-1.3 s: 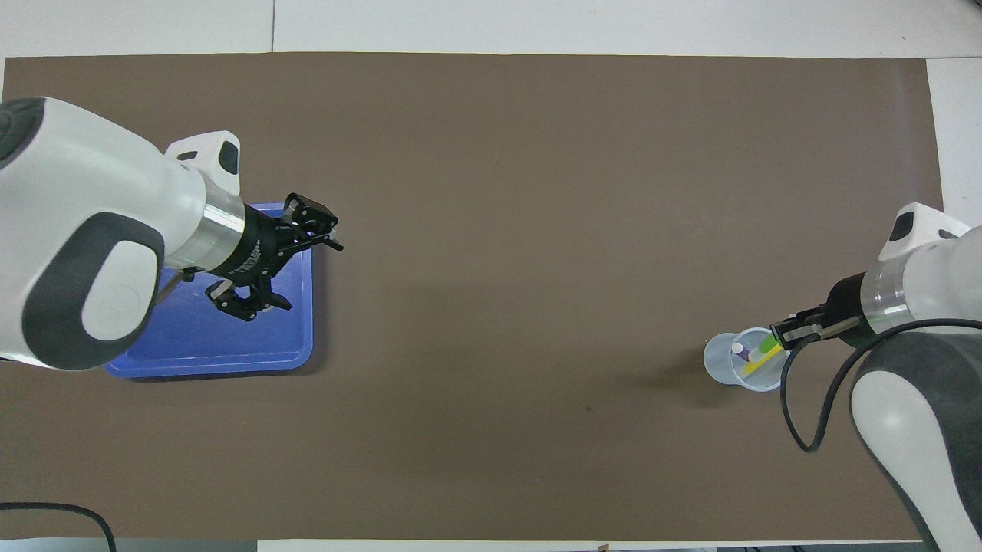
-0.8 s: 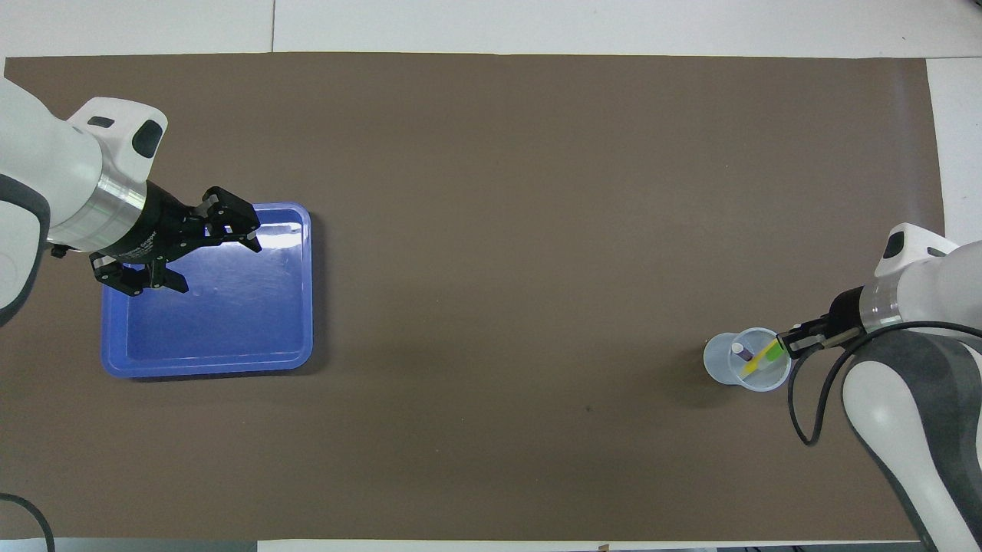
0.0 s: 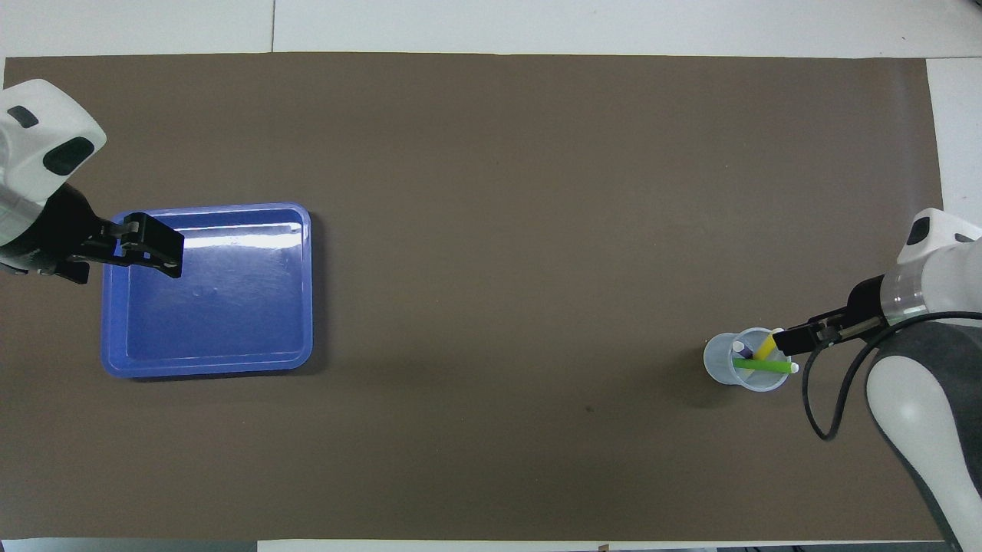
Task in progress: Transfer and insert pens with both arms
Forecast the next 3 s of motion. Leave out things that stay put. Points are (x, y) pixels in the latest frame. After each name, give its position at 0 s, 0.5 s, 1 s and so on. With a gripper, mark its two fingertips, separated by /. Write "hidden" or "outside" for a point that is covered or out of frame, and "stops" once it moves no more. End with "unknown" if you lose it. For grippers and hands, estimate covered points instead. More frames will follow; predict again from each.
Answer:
robot's left gripper: (179, 268)/(92, 274) (150, 279)/(60, 279) (182, 273)/(98, 271) stops
robot's right gripper: (832, 322)/(776, 343) (941, 291)/(866, 314) (936, 272)/(859, 289) (943, 264)/(864, 278) (972, 252)/(889, 266) (980, 252)/(895, 265) outside/(904, 263)

